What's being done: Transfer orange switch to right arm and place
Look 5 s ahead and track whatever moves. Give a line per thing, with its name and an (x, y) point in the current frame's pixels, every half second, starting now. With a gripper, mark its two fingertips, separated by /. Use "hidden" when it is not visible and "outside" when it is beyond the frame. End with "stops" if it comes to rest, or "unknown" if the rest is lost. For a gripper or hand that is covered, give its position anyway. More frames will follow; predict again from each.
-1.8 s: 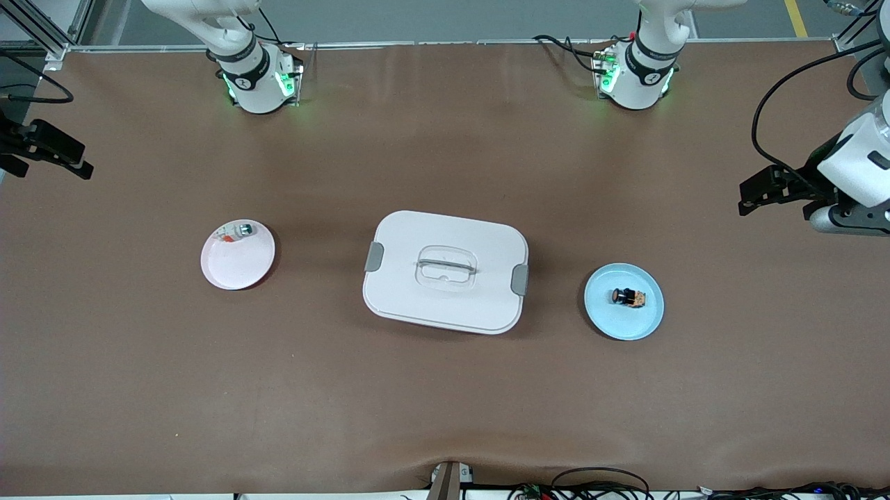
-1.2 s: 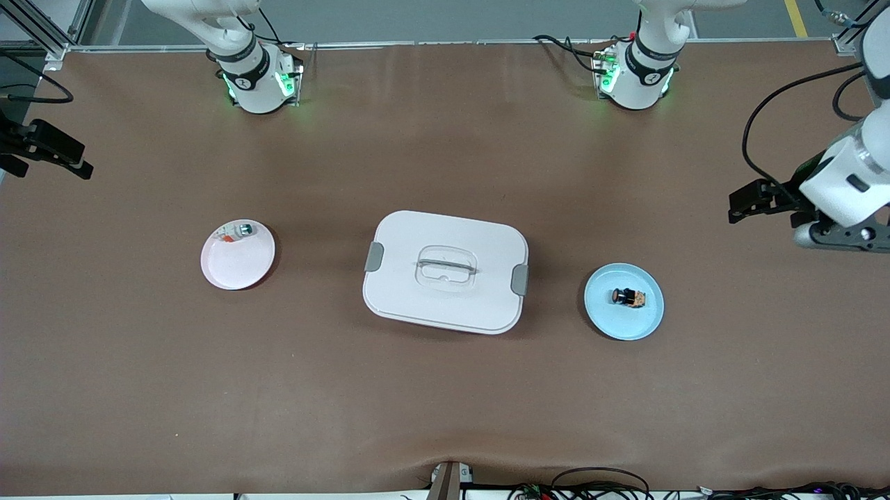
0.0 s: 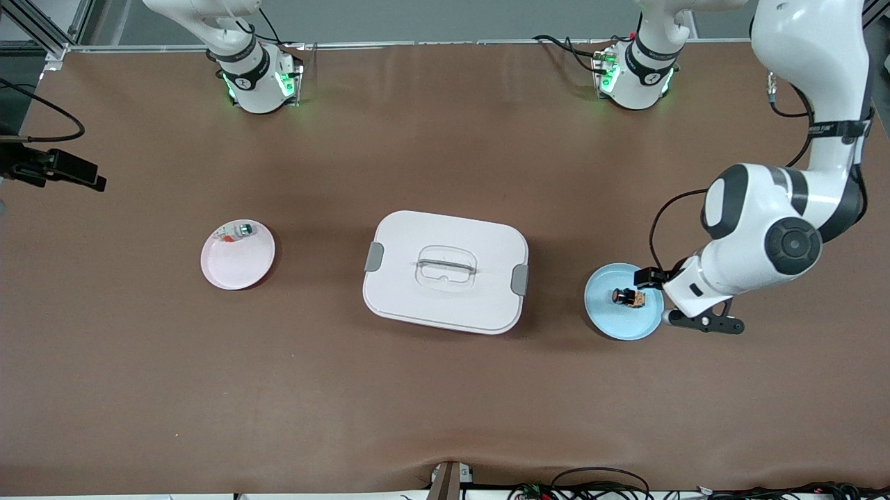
orange and black switch: (629, 297) (629, 297) (629, 297) (629, 297) (629, 297) (629, 297) (629, 297) (630, 296) (628, 287) (593, 279) (555, 241)
robot's left gripper: (642, 285)/(684, 291) (629, 291)/(669, 297) (613, 295)/(651, 302) (615, 292)/(652, 299) (612, 294)/(649, 301) (611, 295)/(646, 302) (614, 297)/(641, 301) (618, 297)/(645, 302) (625, 290)/(655, 287) (586, 289)/(610, 272) (549, 269)/(566, 242)
robot's right gripper: (47, 181)/(102, 185) (39, 181)/(96, 184) (28, 184)/(86, 186) (21, 187)/(81, 188) (28, 189)/(86, 189) (23, 189)/(83, 186) (21, 190)/(82, 185) (17, 189)/(80, 184) (20, 182)/(82, 178) stops

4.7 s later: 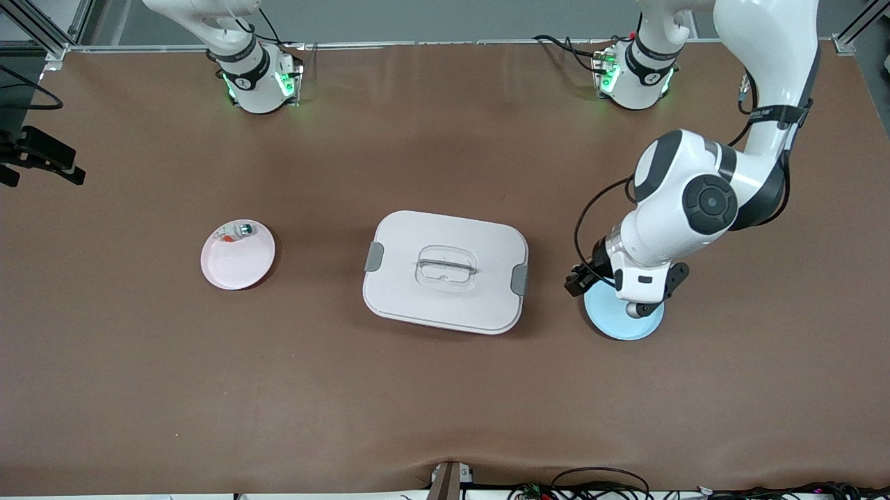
orange and black switch: (578, 276) (543, 222) (481, 171) (416, 150) (394, 150) stops
robot's left gripper: (570, 286)/(592, 265) (535, 252)/(549, 223) (472, 200)/(482, 166) (402, 179)/(409, 145) (385, 186)/(390, 151) stops
robot's right gripper: (20, 181)/(81, 179) (20, 181)/(81, 179) (20, 182)/(81, 180) (25, 201)/(85, 200) (28, 232)/(86, 231) (84, 225)/(128, 218) (174, 213)/(212, 203) (252, 204)/(289, 192) (320, 188)/(362, 172) (340, 173)/(383, 155) (359, 169)/(400, 151)

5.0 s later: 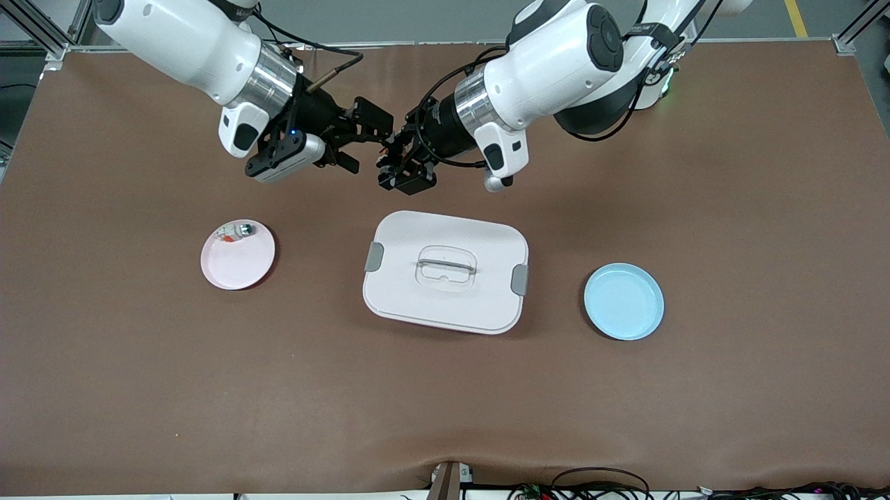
orange and black switch: (392, 150) (392, 150) (392, 150) (391, 148) (391, 147) (393, 150) (383, 163) (352, 186) (287, 205) (253, 223) (244, 238)
robot's left gripper: (383, 184)/(389, 149) (383, 183)/(389, 149) (383, 183)/(389, 149) (382, 182)/(388, 147) (382, 180)/(388, 145) (383, 182)/(391, 138) (388, 186)/(395, 140) (443, 212)/(449, 165) (502, 242)/(506, 197) (585, 277)/(584, 231) (657, 270)/(670, 228)
robot's right gripper: (360, 168)/(401, 151) (367, 163)/(408, 146) (379, 162)/(408, 150) (387, 159)/(406, 151) (390, 157)/(405, 150) (390, 159)/(406, 152) (382, 167)/(398, 158) (345, 185)/(360, 173) (275, 208)/(288, 193) (241, 226)/(251, 211) (235, 245)/(243, 231)

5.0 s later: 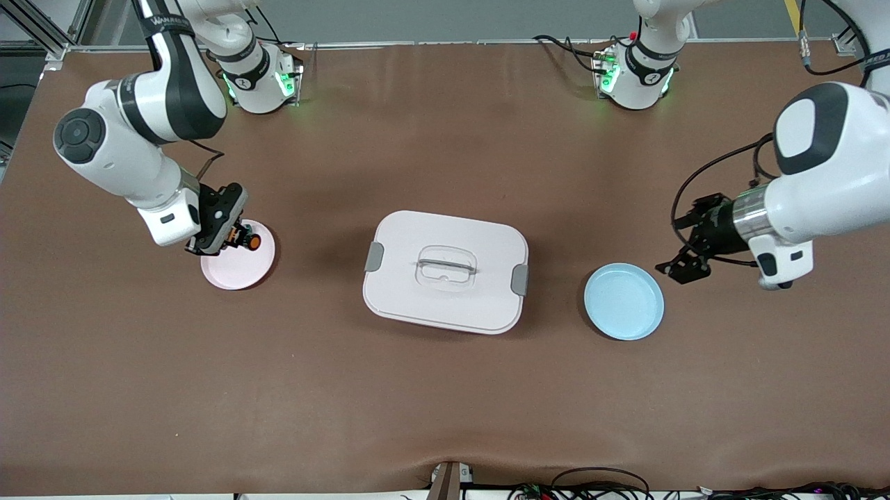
orange and black switch: (243, 239) (233, 246) (234, 251) (240, 256) stops
robot's left gripper: (661, 268)/(675, 227) (694, 247)/(723, 222) (716, 262)/(747, 241) (732, 262)/(773, 245) (732, 240)/(780, 230) (741, 229)/(791, 218) (735, 222)/(784, 212) (733, 221)/(783, 211) (732, 219)/(782, 210) (735, 216)/(785, 206) (743, 179)/(795, 169)
robot's right gripper: (233, 246)/(242, 232) (218, 252)/(225, 238) (225, 258)/(231, 245) (231, 262)/(235, 250) (225, 264)/(229, 252) (230, 269)/(234, 257) (231, 271)/(235, 258) (219, 282)/(231, 250) (201, 279)/(213, 243) (163, 260)/(180, 222) (119, 239)/(146, 202)

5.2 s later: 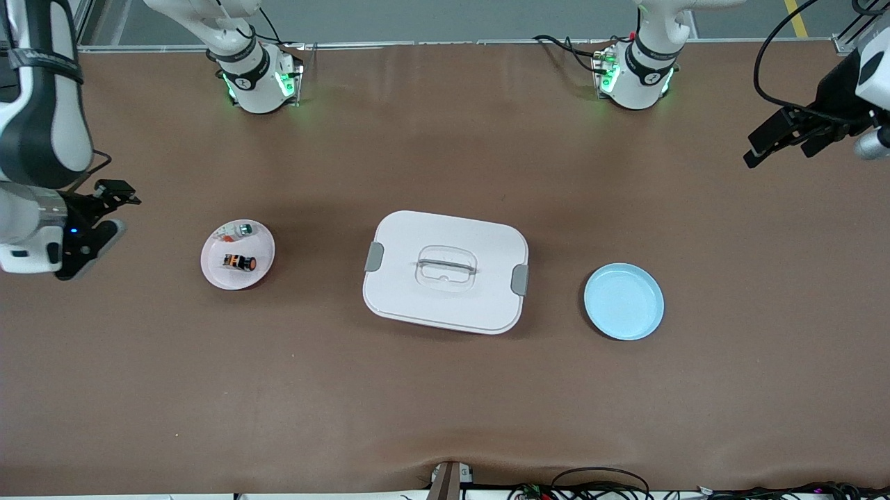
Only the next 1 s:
robot's right gripper: (104, 233)/(135, 200) (68, 196)/(111, 172) (52, 179)/(103, 164)

